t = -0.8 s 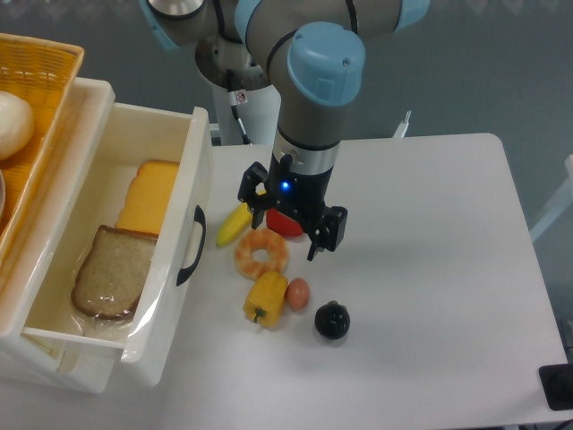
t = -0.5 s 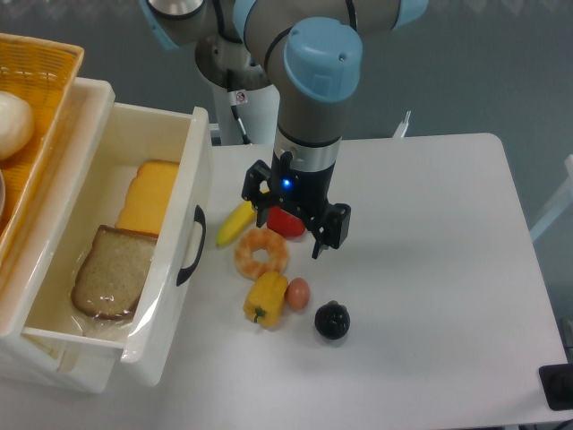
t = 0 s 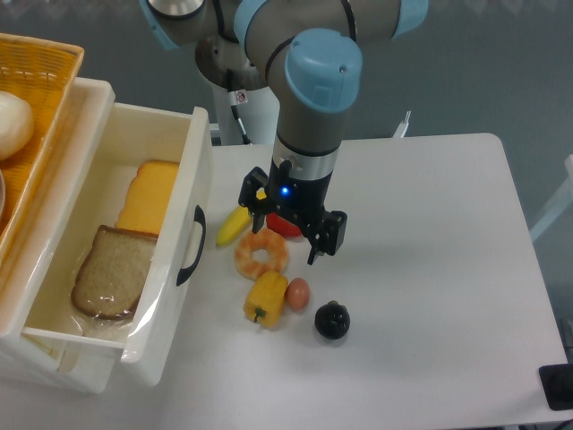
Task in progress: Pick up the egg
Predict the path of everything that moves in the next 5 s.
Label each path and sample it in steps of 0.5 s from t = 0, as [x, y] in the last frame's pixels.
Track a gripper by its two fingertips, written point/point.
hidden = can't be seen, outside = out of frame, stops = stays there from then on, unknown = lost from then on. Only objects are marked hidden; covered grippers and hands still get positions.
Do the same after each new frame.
round black fruit: [332, 321] [332, 321] [332, 321] [332, 321] [332, 321] [332, 321] [332, 321] [335, 328] [334, 333] [332, 337] [333, 339]
gripper: [312, 258]/[261, 230] [295, 270]/[247, 240] [288, 274]/[243, 245] [295, 280]/[253, 253] [310, 278]/[269, 251] [324, 278]/[284, 253] [329, 290]/[289, 265] [335, 302]/[295, 277] [340, 311]/[299, 286] [337, 314]/[297, 289] [330, 315]/[290, 289]

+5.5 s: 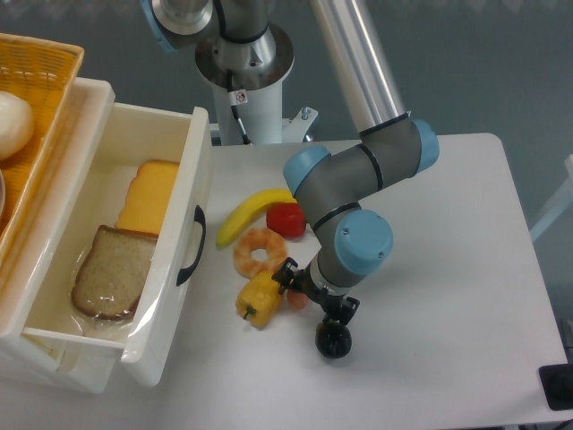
brown egg: [297, 294] [297, 294] [297, 295] [298, 295] [298, 296] [298, 296] [298, 297] [300, 297] [301, 297] [299, 295] [289, 285]
gripper: [324, 317]/[284, 291] [325, 317]/[284, 290] [337, 311]/[297, 285] [328, 304]/[289, 277] [326, 304]/[288, 278] [318, 305]/[285, 281] [314, 302]/[284, 280] [306, 297]/[290, 286] [312, 300]/[300, 290] [309, 300]/[298, 288] [294, 291]/[284, 279]

